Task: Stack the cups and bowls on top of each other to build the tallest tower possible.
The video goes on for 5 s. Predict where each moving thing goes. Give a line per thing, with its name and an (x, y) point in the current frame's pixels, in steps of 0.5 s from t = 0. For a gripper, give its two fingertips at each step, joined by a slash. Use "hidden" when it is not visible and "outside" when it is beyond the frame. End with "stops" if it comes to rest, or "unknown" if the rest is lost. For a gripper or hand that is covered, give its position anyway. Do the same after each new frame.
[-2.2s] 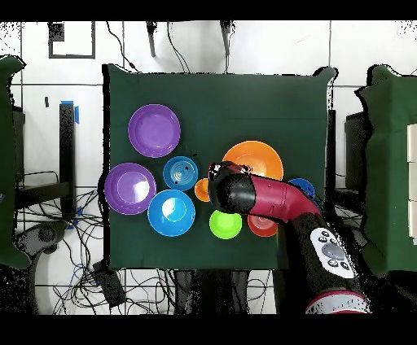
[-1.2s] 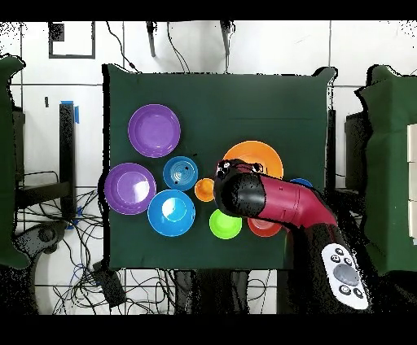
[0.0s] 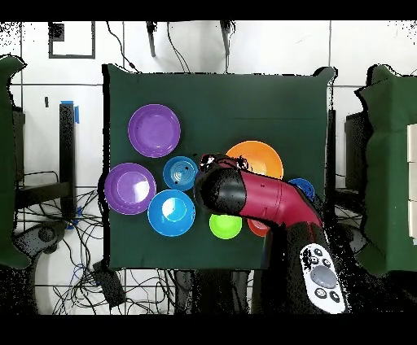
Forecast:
gripper: (219, 156)/(233, 158) (218, 159)/(232, 161) (220, 166)/(232, 168) (222, 172)/(234, 175) (223, 171)/(235, 174) (227, 166)/(239, 169) (230, 159)/(243, 162) (223, 160)/(236, 163) (218, 162)/(231, 165) (223, 161)/(236, 164) (225, 164)/(237, 167)

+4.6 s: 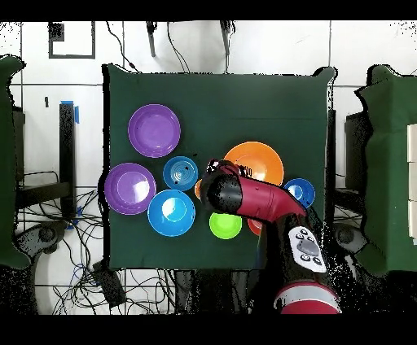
large orange bowl: (253, 172) (253, 172) (252, 174) (252, 174) (252, 174) (251, 173) (248, 169) (251, 170) (253, 170) (254, 168) (252, 158)
gripper: (224, 161)/(236, 165) (225, 164)/(236, 168) (222, 158)/(234, 162) (224, 154)/(235, 158) (224, 154)/(235, 158) (219, 160)/(230, 164) (218, 159)/(229, 162) (222, 159)/(230, 162) (225, 158)/(231, 160) (226, 161)/(230, 162) (229, 149)/(229, 149)

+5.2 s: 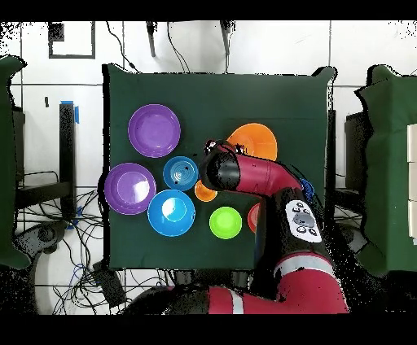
large orange bowl: (250, 152) (255, 151) (265, 170) (265, 180) (264, 186) (260, 188) (249, 180) (229, 173) (214, 171) (215, 159) (205, 162)
gripper: (227, 143)/(227, 143) (230, 142)/(230, 142) (242, 160)/(242, 160) (239, 178)/(239, 178) (238, 182)/(238, 182) (238, 181)/(238, 181) (231, 173)/(231, 173) (212, 164)/(212, 164) (194, 162)/(194, 162) (201, 151)/(201, 151) (195, 152)/(195, 152)

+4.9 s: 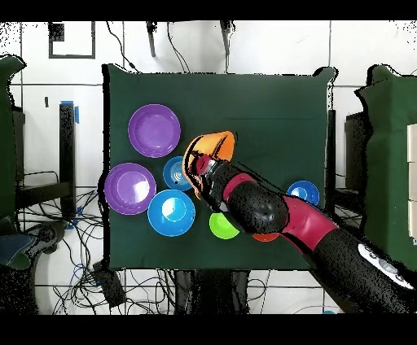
large orange bowl: (208, 161) (194, 163) (183, 157) (179, 157) (184, 155) (191, 160) (194, 157) (193, 153) (196, 148) (193, 147) (193, 145)
ribbed teal-blue cup: (180, 173) (180, 173) (180, 173) (180, 173) (180, 173) hidden (184, 172) (178, 171) (175, 172) (170, 172) (169, 172)
gripper: (196, 152)/(196, 152) (183, 153)/(183, 153) (176, 150)/(176, 150) (175, 148)/(175, 148) (183, 150)/(183, 150) (191, 154)/(191, 154) (195, 145)/(195, 145) (200, 138)/(200, 138) (200, 137)/(200, 137) (194, 136)/(194, 136) (198, 130)/(198, 130)

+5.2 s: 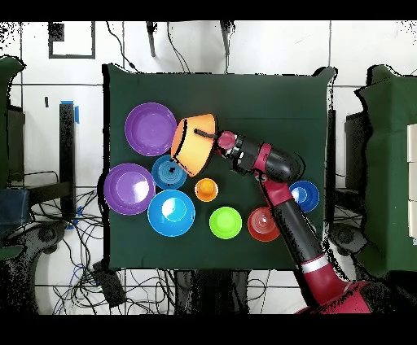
large orange bowl: (194, 144) (193, 137) (190, 134) (188, 132) (188, 131) (188, 131) (188, 129) (200, 123) (209, 126) (207, 129) (199, 122)
purple bowl: (151, 129) (149, 128) (146, 128) (143, 128) stops
gripper: (198, 130)/(198, 130) (197, 131)/(197, 131) (192, 130)/(192, 130) (190, 125)/(190, 125) (190, 122)/(191, 126) (191, 122)/(192, 126) (193, 117)/(194, 121) (209, 108)/(212, 109) (225, 119)/(228, 120) (216, 124)/(222, 124) (204, 111)/(214, 110)

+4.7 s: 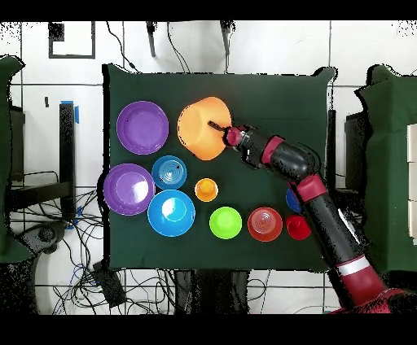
large orange bowl: (205, 128) (196, 118) (199, 115) (209, 116) (215, 119) (211, 122) (206, 125) (201, 128) (195, 133) (192, 137) (190, 141)
gripper: (213, 121)/(220, 121) (197, 102)/(209, 101) (199, 95)/(211, 94) (222, 97)/(231, 98) (230, 102)/(237, 104) (226, 106)/(231, 108) (217, 112)/(220, 113) (210, 122)/(211, 122) (198, 129)/(198, 129) (189, 139)/(189, 139) (185, 147)/(185, 147)

